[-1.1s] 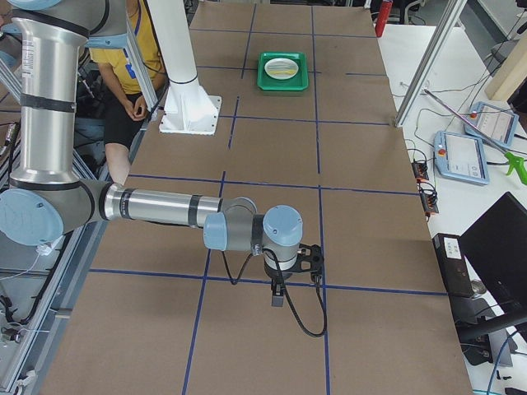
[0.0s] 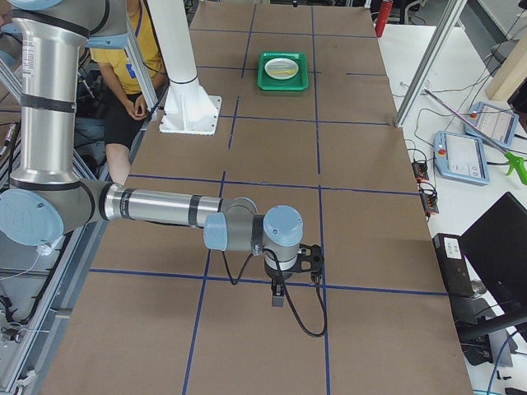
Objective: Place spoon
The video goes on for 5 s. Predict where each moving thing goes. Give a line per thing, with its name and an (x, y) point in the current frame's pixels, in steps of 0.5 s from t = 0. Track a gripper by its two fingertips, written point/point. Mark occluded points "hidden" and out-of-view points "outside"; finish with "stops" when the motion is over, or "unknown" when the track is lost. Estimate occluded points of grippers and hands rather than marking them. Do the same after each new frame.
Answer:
right gripper: outside outside (294, 49)/(294, 47) (288, 58)/(288, 57) (283, 68)/(283, 67) (280, 73)/(280, 71) (280, 73)/(280, 72) (279, 74)/(279, 72) (282, 71)/(282, 70) (286, 70)/(286, 68) (285, 79)/(285, 77)

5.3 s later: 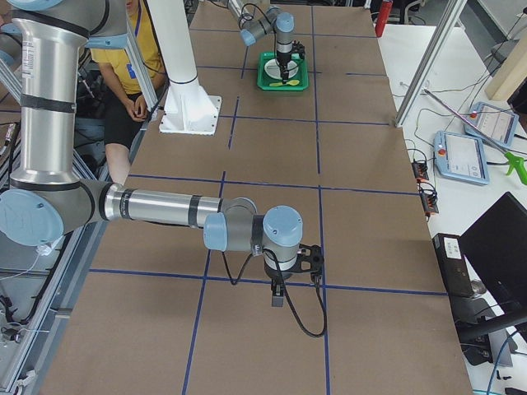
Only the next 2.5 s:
right gripper: (284, 84)/(284, 82) (294, 61)/(294, 60) (302, 34)/(302, 33) (304, 7)/(304, 6) outside outside

